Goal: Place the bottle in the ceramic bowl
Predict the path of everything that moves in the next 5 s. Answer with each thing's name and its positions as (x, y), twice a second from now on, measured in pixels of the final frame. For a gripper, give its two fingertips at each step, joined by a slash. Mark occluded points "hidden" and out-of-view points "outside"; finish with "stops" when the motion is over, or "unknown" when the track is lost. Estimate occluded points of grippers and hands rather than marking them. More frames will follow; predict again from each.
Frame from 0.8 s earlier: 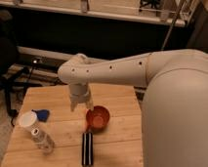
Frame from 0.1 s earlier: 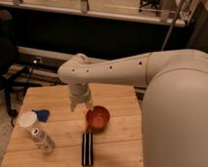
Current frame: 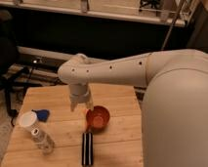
clear plastic bottle: (43, 141) (43, 141) (43, 141) (43, 141) (43, 141) (43, 141) (42, 142) (54, 124) (78, 104) (96, 100) (97, 106)
robot's right gripper: (73, 111)/(93, 108) (73, 111)/(93, 108) (73, 111)/(93, 108) (56, 116)/(77, 109) (33, 127)/(56, 113) (24, 139)/(47, 122) (31, 142)/(41, 135) (43, 127)/(45, 126) (77, 96)/(79, 95) (98, 92)/(99, 92) (101, 98)/(102, 98)

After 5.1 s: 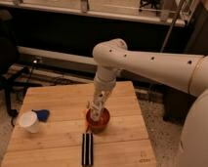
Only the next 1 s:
clear plastic bottle: (97, 108) (98, 110) (98, 113)
robot's right gripper: (100, 99)/(102, 99) (96, 103)/(105, 103) (87, 106)/(110, 106)

